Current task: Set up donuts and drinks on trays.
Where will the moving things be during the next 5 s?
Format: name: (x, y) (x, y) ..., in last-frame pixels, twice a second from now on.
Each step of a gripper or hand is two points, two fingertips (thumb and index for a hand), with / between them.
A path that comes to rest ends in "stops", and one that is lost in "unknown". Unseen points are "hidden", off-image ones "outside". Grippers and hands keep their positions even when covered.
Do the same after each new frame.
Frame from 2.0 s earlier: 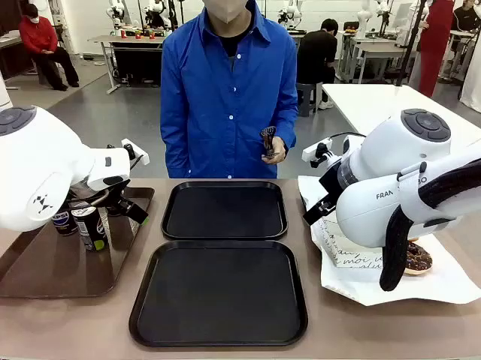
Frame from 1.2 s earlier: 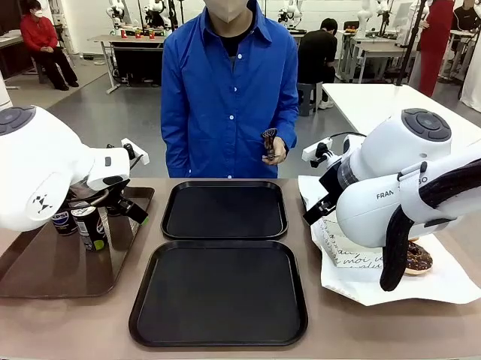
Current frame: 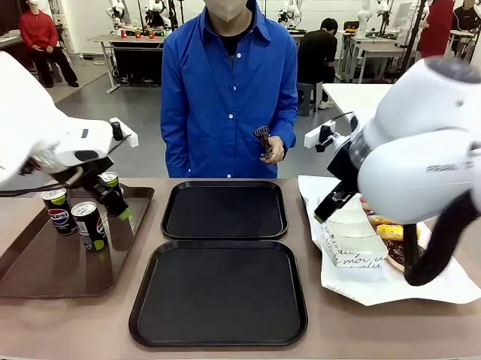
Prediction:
red glazed donut: (377, 204) (377, 204) (377, 204) (377, 204) (377, 204) (377, 204) (377, 204) (377, 204) (377, 203) (374, 202) (379, 185)
metal tongs: (265, 142) (265, 142) (265, 143) (265, 144) (263, 146) (262, 147) (269, 144) (307, 144) (370, 169) (391, 181) (386, 170)
hand on the left: outside outside outside outside outside outside outside outside outside (192, 184)/(187, 192) (233, 164)/(232, 170)
hand on the right: (271, 146)/(262, 159) (271, 146)/(262, 159) (271, 146)/(262, 159) (271, 146)/(262, 160) (269, 147)/(262, 162) (268, 147)/(261, 162) (275, 142)/(268, 160) (310, 142)/(309, 159) (366, 160)/(379, 173) (384, 170)/(402, 177) (379, 162)/(395, 168)
robot's left gripper: (124, 217)/(102, 197) (84, 233)/(64, 211) (84, 214)/(68, 207) (15, 159)/(29, 188) outside outside outside outside outside outside outside
robot's right gripper: (345, 199)/(320, 220) (381, 207)/(355, 232) (378, 210)/(354, 221) (414, 222)/(412, 200) outside outside outside stops

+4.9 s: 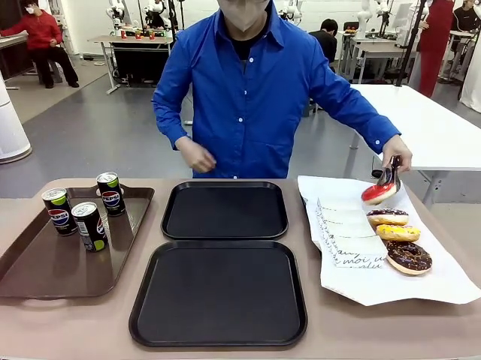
red glazed donut: (379, 193) (378, 152) (355, 143) (298, 128) (229, 148) (241, 201) (252, 253) (261, 292) (264, 301) stops
white paper box with script: (340, 210) (340, 210) (325, 187) (243, 174) (225, 169) (239, 218) (253, 268) (263, 302) (265, 308) stops
metal tongs: (389, 175) (374, 151) (357, 145) (313, 133) (268, 142) (275, 139) (282, 137) (287, 136) (287, 136) (278, 132) (269, 128)
hand on the left: (215, 161)/(213, 167) (304, 177)/(311, 180) (302, 177)/(304, 186) (228, 164)/(228, 178) (207, 155)/(212, 164) (219, 199)/(222, 216) (231, 244)/(232, 267) (239, 270)/(235, 297) (219, 210)/(213, 227) (183, 166)/(180, 174) (170, 180)/(165, 188)
hand on the right: (383, 166)/(399, 171) (364, 147)/(378, 156) (352, 145)/(360, 155) (320, 133)/(320, 146) (278, 138)/(274, 147) (279, 137)/(275, 149) (280, 136)/(277, 150) (282, 135)/(278, 152) (282, 135)/(278, 153) (272, 133)/(268, 152) (263, 132)/(259, 151)
robot's left gripper: outside (3, 143)/outside (78, 167)/(36, 177) (85, 170)/(44, 180) (86, 170)/(46, 178) (99, 186)/(59, 184) (100, 199)/(62, 199) (104, 213)/(67, 213) (107, 219)/(70, 219) (108, 223)/(71, 224) (105, 226)/(76, 226)

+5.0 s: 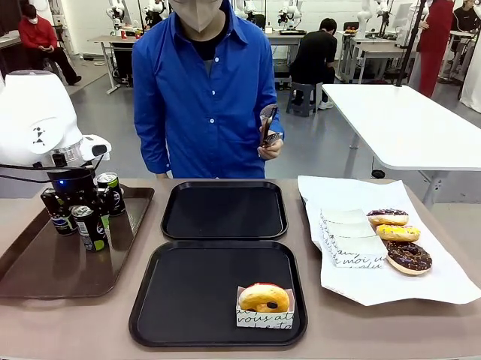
chocolate donut with white sprinkles: (387, 219) (387, 219) (387, 219) (386, 219) (386, 202) (380, 178) (354, 148) (311, 132) (249, 135) (215, 149) (216, 156)
white paper box with script: (345, 223) (345, 223) (345, 223) (345, 223) (345, 223) (340, 218) (314, 197) (265, 179) (216, 170) (217, 167) (218, 166)
black Pepsi can: (90, 227) (93, 223) (82, 210) (67, 206) (84, 213) (114, 224) (159, 245) (188, 261) (189, 266) stops
metal tongs: (269, 128) (278, 138) (344, 155) (397, 186) (396, 182) (382, 168) (360, 148) (325, 140) (282, 143) (257, 145) (257, 144)
hand on the left: (170, 180)/(165, 188) (175, 178)/(171, 186) (196, 177)/(188, 183) (206, 172)/(199, 177) (247, 178)/(244, 186) (286, 184)/(286, 195) (282, 177)/(282, 190) (280, 173)/(280, 187) outside outside (201, 159)/(203, 166)
hand on the right: (263, 132)/(259, 151) (277, 141)/(276, 158) (343, 149)/(358, 158) (392, 175)/(411, 185) (390, 173)/(407, 182) (375, 162)/(390, 170) (353, 145)/(364, 156) (325, 136)/(330, 150) (288, 137)/(287, 150) (265, 138)/(261, 148) (268, 139)/(265, 151)
robot's left gripper: (105, 226)/(76, 226) (103, 225)/(81, 225) (95, 208)/(70, 206) (75, 202)/(47, 200) (79, 208)/(52, 206) (132, 229)/(109, 221) (186, 260)/(166, 246) (198, 267)/(180, 253) (198, 275)/(180, 260) (204, 263)/(178, 241) (182, 248)/(152, 224)

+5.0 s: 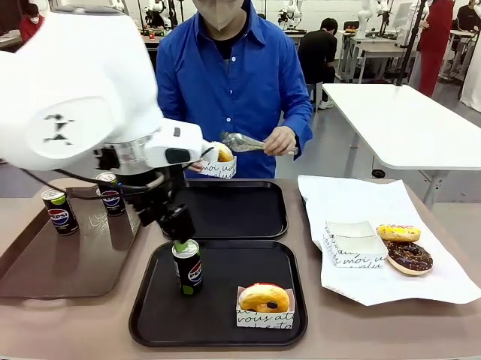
chocolate donut with white sprinkles: (216, 156) (241, 175) (250, 196) (257, 213) stops
yellow glazed donut: (398, 234) (398, 234) (398, 234) (398, 234) (398, 234) (398, 234) (398, 234) (397, 234) (397, 234) (396, 234) (386, 222)
white paper box with script: (218, 166) (240, 187) (250, 204) (258, 218) stops
metal tongs: (257, 144) (290, 135) (291, 132) (288, 130) (275, 131) (267, 132) (271, 136) (317, 154) (374, 176) (431, 198) (414, 185)
hand on the left: (201, 159)/(203, 166) (223, 173)/(226, 182) (220, 165)/(221, 173) (208, 163)/(207, 171) (171, 179)/(167, 187) outside outside outside outside (196, 181)/(192, 188) outside
hand on the right: (268, 139)/(265, 151) (285, 137)/(283, 155) (284, 135)/(282, 152) (281, 133)/(279, 151) (268, 133)/(265, 151) (262, 135)/(259, 153) (270, 141)/(267, 157) (317, 155)/(320, 171) (373, 171)/(383, 188) (430, 187)/(446, 204) (412, 175)/(426, 185)
robot's left gripper: (182, 248)/(152, 224) (140, 256)/(109, 234) (139, 257)/(108, 235) (110, 199)/(77, 187) (33, 178)/outside (36, 178)/outside (42, 175)/(2, 171) (64, 179)/(27, 178) (72, 190)/(35, 191) (74, 200)/(38, 201) (76, 205)/(41, 206)

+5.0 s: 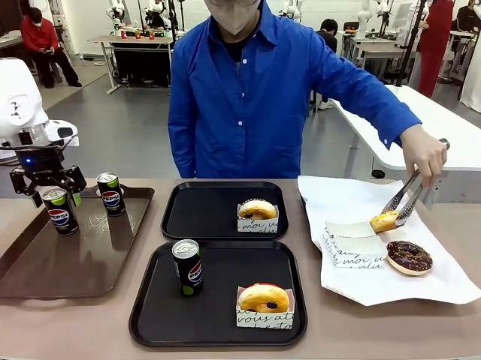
yellow glazed donut: (386, 222) (385, 204) (377, 169) (358, 150) (314, 143) (269, 136) (225, 128) (216, 151) (248, 175) (259, 188) (260, 190)
white paper box with script: (350, 237) (350, 237) (350, 237) (350, 237) (306, 211) (261, 184) (216, 158) (215, 160) (248, 183) (258, 194) (259, 196)
black Pepsi can: (60, 212) (60, 212) (59, 214) (38, 197) (50, 190) (63, 182) (75, 175) (135, 178) (147, 192) (69, 213) (45, 220)
metal tongs: (414, 185) (401, 178) (365, 166) (344, 156) (317, 149) (291, 141) (264, 134) (254, 141) (281, 126) (289, 124) (281, 120)
hand on the left: outside (191, 175)/(186, 184) (243, 155)/(248, 167) (327, 220)/(335, 225) (285, 196)/(291, 202) (243, 171)/(246, 179) (201, 146)/(201, 156) (201, 149)/(201, 156) (233, 173)/(233, 182) (241, 183)/(240, 194) (188, 179)/(185, 188)
hand on the right: (412, 175)/(426, 185) (395, 169)/(411, 176) (358, 164)/(373, 166) (334, 155)/(342, 165) (313, 147)/(317, 157) (292, 139)/(292, 148) (271, 130)/(268, 140) (262, 133)/(258, 143) (286, 128)/(285, 141) (294, 127)/(292, 141) (280, 126)/(277, 140)
robot's left gripper: (76, 205)/(41, 206) (65, 211)/(56, 211) (63, 213)/(54, 213) (50, 198)/(26, 196) (27, 198)/(0, 196) (34, 197)/(8, 195) (86, 176)/(63, 174) (145, 178)/(125, 176) (165, 191)/(147, 189) (77, 212)/(55, 209) (54, 219)/(31, 216)

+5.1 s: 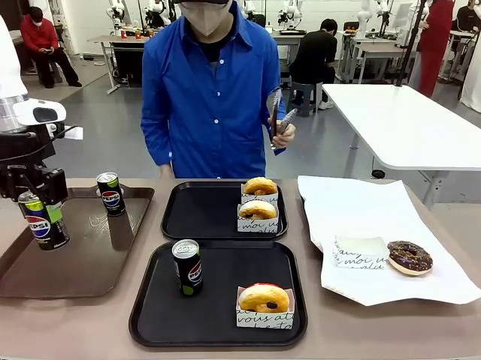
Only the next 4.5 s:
chocolate donut with colorful sprinkles: (409, 257) (409, 257) (409, 257) (409, 257) (409, 257) (409, 257) (409, 257) (402, 248) (384, 225) (371, 207)
white paper box with script: (361, 253) (361, 253) (361, 253) (361, 253) (361, 253) (348, 236) (277, 193) (203, 163) (209, 161) (213, 160)
black Pepsi can: (44, 220) (44, 220) (52, 216) (86, 203) (113, 199) (82, 221) (41, 244) (52, 242) stops
metal tongs: (279, 119) (268, 116) (274, 118) (294, 119) (309, 123) (325, 137) (361, 176) (385, 205) (378, 197) (371, 191)
hand on the left: (175, 178)/(171, 186) (168, 178)/(164, 187) (181, 170)/(178, 178) (224, 160)/(220, 169) (293, 197)/(296, 205) (329, 232)/(340, 240) (260, 183)/(266, 197) (188, 149)/(192, 165) (194, 148)/(198, 163) (199, 147)/(202, 162)
hand on the right: (276, 126)/(274, 140) (268, 125)/(265, 137) (273, 126)/(270, 139) (289, 127)/(288, 140) (300, 126)/(304, 139) (313, 134)/(322, 148) (345, 164)/(357, 177) (365, 189)/(382, 198) (364, 185)/(378, 192) (362, 183)/(375, 187)
robot's left gripper: (55, 220)/(32, 217) (55, 221)/(33, 217) (56, 220)/(33, 217) (97, 198)/(76, 196) (132, 196)/(112, 193) (95, 221)/(75, 218) (51, 243)/(33, 240) (60, 240)/(43, 237) stops

